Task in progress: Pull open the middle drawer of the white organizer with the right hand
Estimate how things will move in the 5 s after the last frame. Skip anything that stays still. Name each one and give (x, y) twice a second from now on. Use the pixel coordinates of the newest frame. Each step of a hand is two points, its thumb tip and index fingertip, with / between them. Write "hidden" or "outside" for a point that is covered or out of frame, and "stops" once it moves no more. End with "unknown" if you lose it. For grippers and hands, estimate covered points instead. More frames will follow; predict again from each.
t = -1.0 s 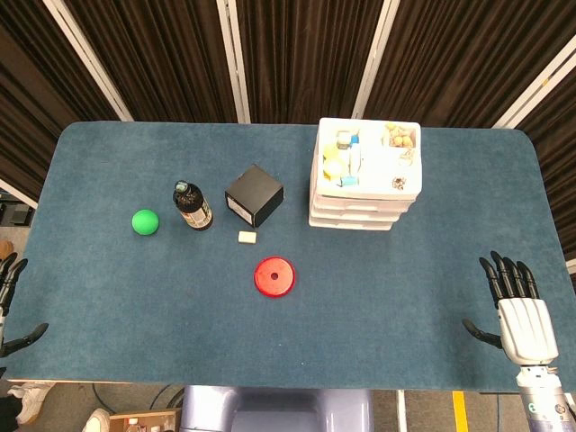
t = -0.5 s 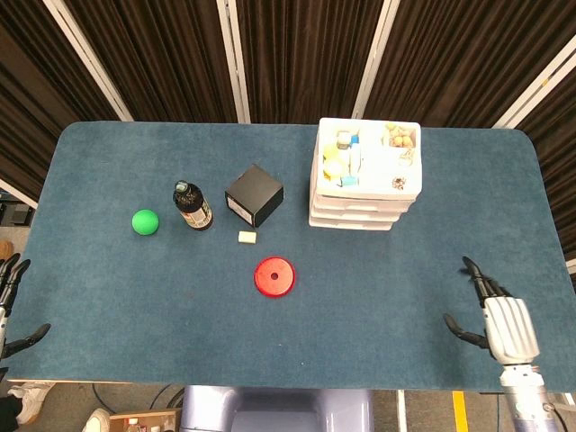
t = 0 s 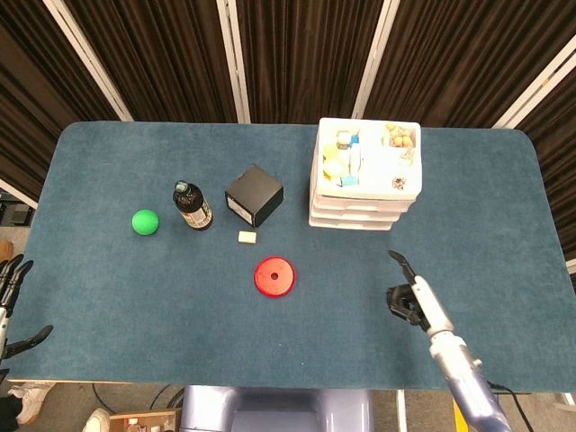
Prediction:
translucent middle drawer: (356, 200) (356, 200) (356, 200) (353, 200) (349, 202) (347, 209) (347, 211) (347, 211) (347, 211) (346, 212) (343, 223)
right robot hand: (390, 292)/(389, 252) (347, 267)/(351, 234) (344, 245)/(351, 216) (339, 238)/(339, 215) (333, 241)/(331, 219) (327, 256)/(326, 231) (334, 265)/(335, 234) (357, 261)/(356, 229) (368, 256)/(362, 229) (365, 250)/(357, 235) (364, 257)/(353, 246)

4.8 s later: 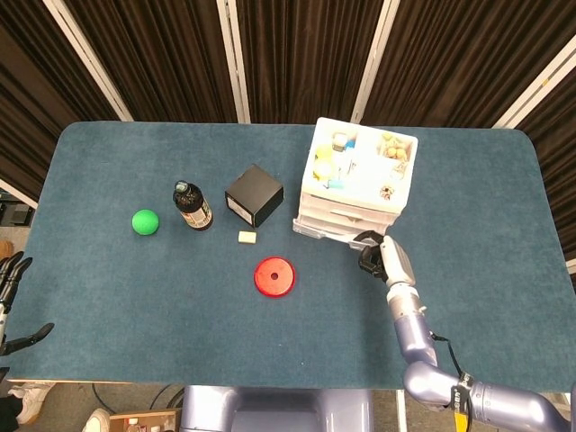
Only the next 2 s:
translucent middle drawer: (345, 216) (341, 233) (340, 239) stops
right robot hand: (364, 251)/(354, 240) (364, 266)/(353, 256) (359, 274)/(364, 236) (363, 307)/(384, 239) (449, 328)/(464, 261)

